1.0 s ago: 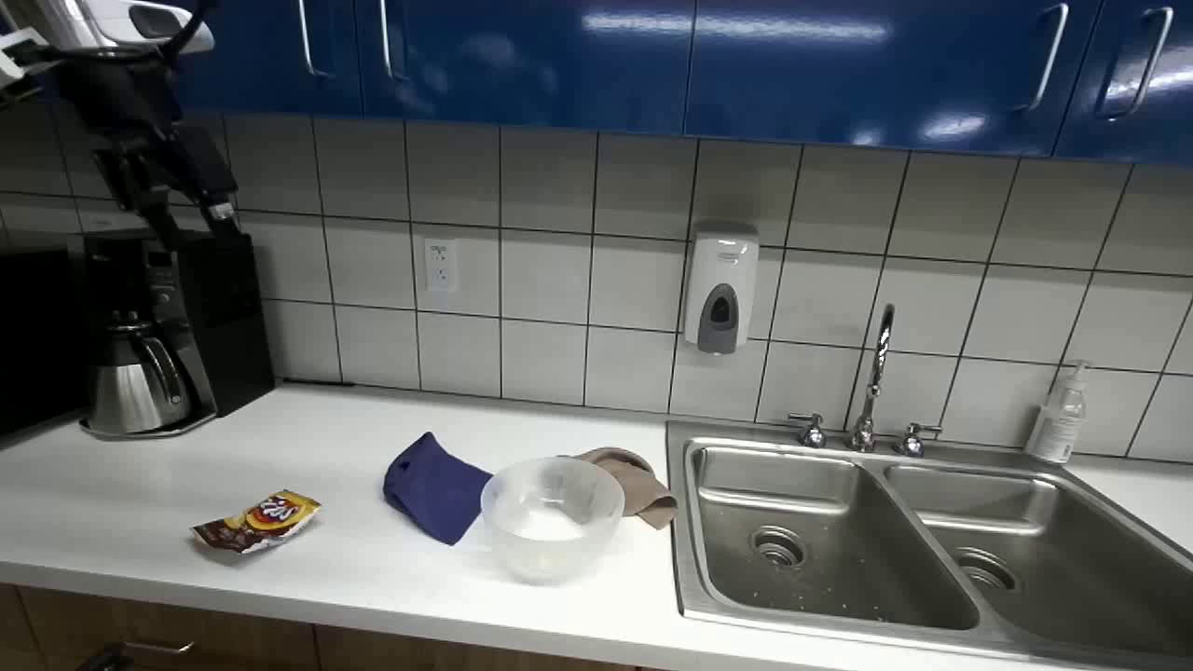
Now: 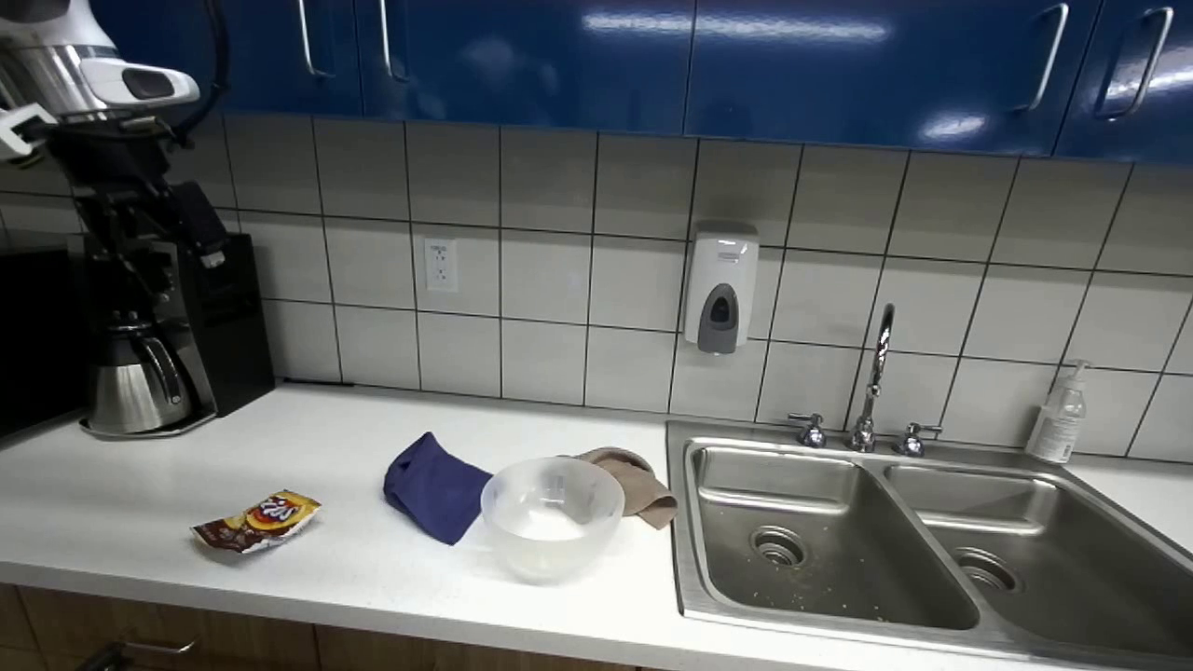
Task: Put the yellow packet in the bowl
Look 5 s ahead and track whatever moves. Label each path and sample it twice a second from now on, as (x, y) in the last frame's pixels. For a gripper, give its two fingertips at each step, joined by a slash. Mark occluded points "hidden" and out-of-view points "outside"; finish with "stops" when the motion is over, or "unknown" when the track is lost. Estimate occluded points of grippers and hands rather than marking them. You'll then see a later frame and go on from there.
gripper: (224, 286)/(164, 290) (233, 340)/(172, 340) (239, 385)/(175, 384) (249, 425)/(181, 426) (255, 454)/(184, 460) (264, 472)/(193, 482) (262, 495)/(193, 504) (267, 514)/(202, 522) (278, 522)/(216, 531) (276, 526)/(237, 532) (268, 530)/(263, 530)

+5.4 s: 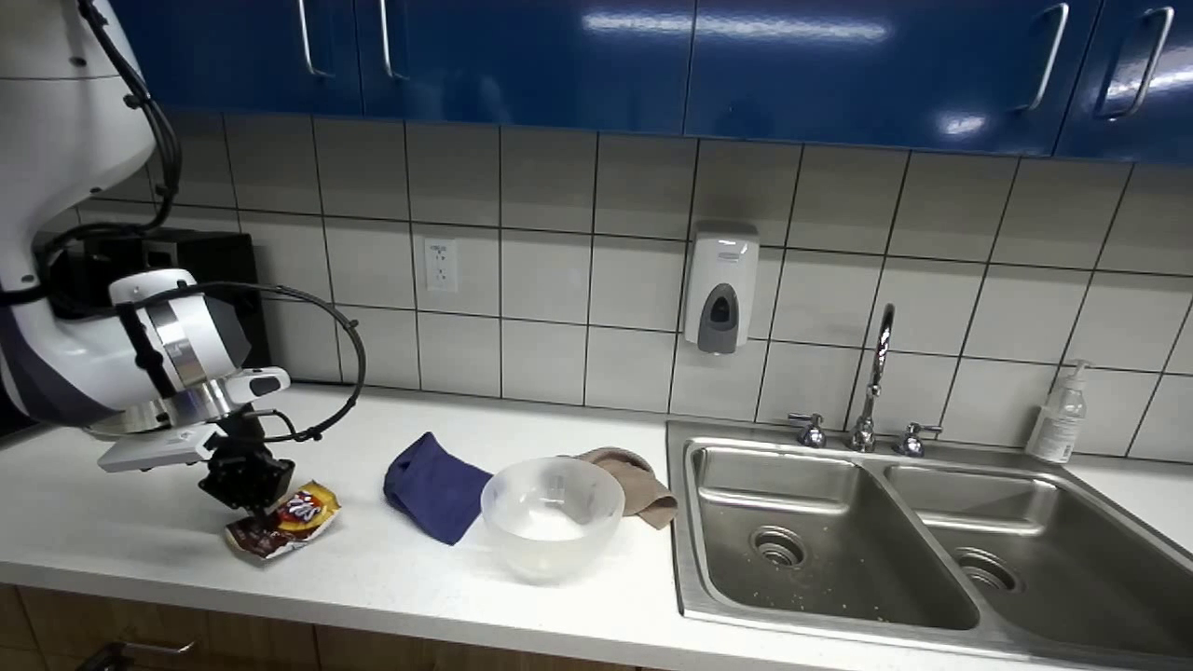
yellow and brown chip packet: (281, 522) (286, 469) (297, 420) (345, 398) (401, 402) (463, 429) (526, 455) (546, 483) (551, 511) (539, 522) (537, 524)
gripper: (273, 527)/(272, 527) (274, 490)/(274, 491) (282, 422)/(282, 422) (325, 389)/(325, 389) (392, 398)/(392, 398) (462, 419)/(462, 419) (517, 458)/(517, 458) (546, 485)/(546, 485) (557, 507)/(554, 507) (567, 515)/(547, 515) (543, 484)/(514, 485)

